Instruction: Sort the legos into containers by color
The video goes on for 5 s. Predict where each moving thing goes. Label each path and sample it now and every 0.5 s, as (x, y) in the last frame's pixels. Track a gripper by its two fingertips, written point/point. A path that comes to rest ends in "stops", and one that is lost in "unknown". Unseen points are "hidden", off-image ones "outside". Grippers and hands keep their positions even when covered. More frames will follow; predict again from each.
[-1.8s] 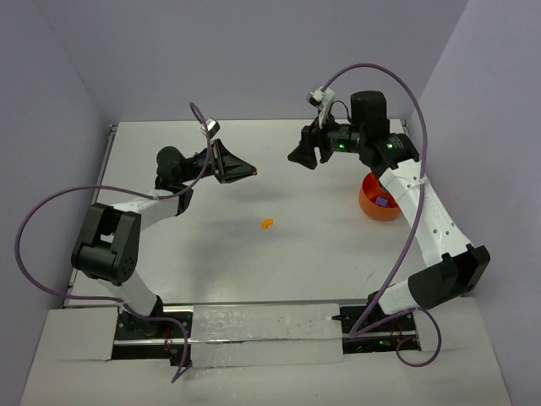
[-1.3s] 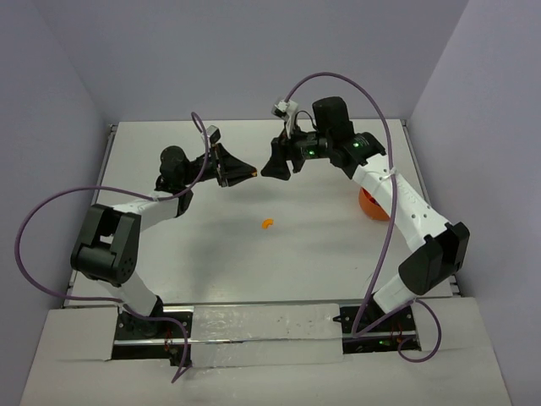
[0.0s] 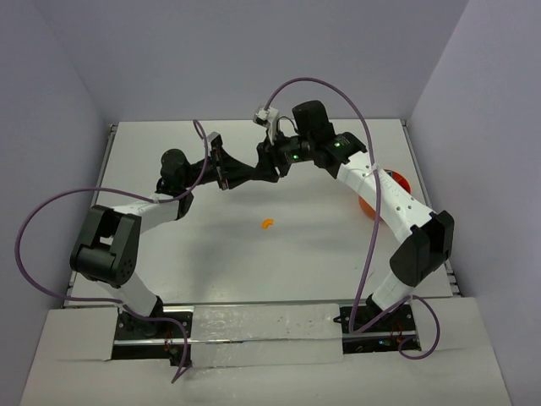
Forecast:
robot's left gripper: (257, 173)/(256, 170) (257, 173)/(256, 169) (257, 172)/(256, 169) (258, 179)/(254, 162) (238, 174)/(238, 154) (237, 160)/(254, 163) (234, 166)/(251, 170) (234, 167)/(251, 170) (233, 168)/(251, 171) (229, 169)/(247, 171) (201, 159)/(216, 157)
robot's right gripper: (251, 177)/(255, 168) (251, 174)/(254, 168) (250, 175)/(254, 168) (252, 172)/(253, 169) (272, 178)/(274, 175) (364, 180)/(366, 177) (370, 189)/(372, 186) (371, 185)/(372, 182) (370, 186)/(373, 178) (355, 173)/(358, 165) (279, 195)/(280, 186)

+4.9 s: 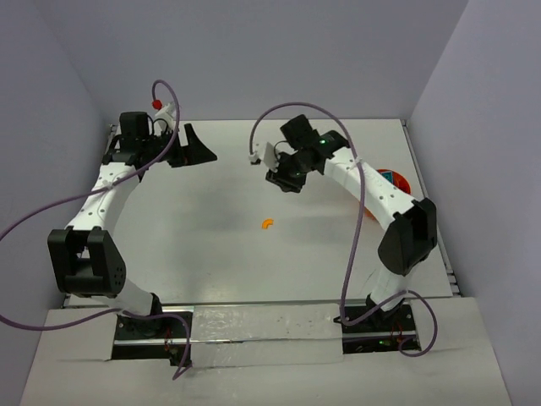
curved orange lego: (267, 223) (267, 223) (267, 223) (267, 224) (278, 217) (297, 206) hidden hidden hidden hidden hidden
robot's left gripper: (200, 159)/(216, 156) (202, 160)/(215, 158) (202, 159)/(215, 159) (202, 159)/(214, 158) (202, 159)/(214, 158) (202, 159)/(215, 159) (213, 159)/(230, 161) stops
robot's right gripper: (284, 190)/(286, 181) (271, 215)/(270, 207) (268, 225)/(264, 214) (269, 228)/(266, 219) (269, 225)/(268, 222) (305, 202)/(305, 198) (366, 179)/(366, 175) (375, 179)/(376, 175) (377, 179)/(377, 175) (376, 181)/(376, 175) (373, 184)/(374, 173)

